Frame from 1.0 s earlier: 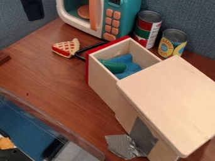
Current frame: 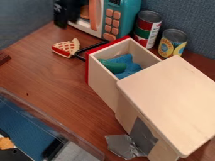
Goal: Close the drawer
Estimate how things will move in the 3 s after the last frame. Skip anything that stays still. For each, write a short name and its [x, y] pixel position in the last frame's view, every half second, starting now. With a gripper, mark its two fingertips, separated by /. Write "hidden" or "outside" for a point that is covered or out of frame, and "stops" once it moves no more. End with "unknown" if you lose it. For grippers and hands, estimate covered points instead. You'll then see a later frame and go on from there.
wooden drawer with red front: [126, 78] [126, 78] [126, 78] [128, 81] [133, 85] [152, 102] [161, 111]
green toy cucumber: [113, 66] [113, 66] [113, 66] [116, 69] [121, 74] hidden hidden
blue cloth: [124, 69] [124, 69] [124, 69] [127, 71] [132, 76] hidden hidden
black robot gripper: [60, 27]/[74, 22] [69, 32]/[86, 30] [70, 36]/[89, 33] [73, 45]/[90, 42] [77, 55]/[94, 52] [95, 68]/[112, 65] [107, 69]/[124, 65]

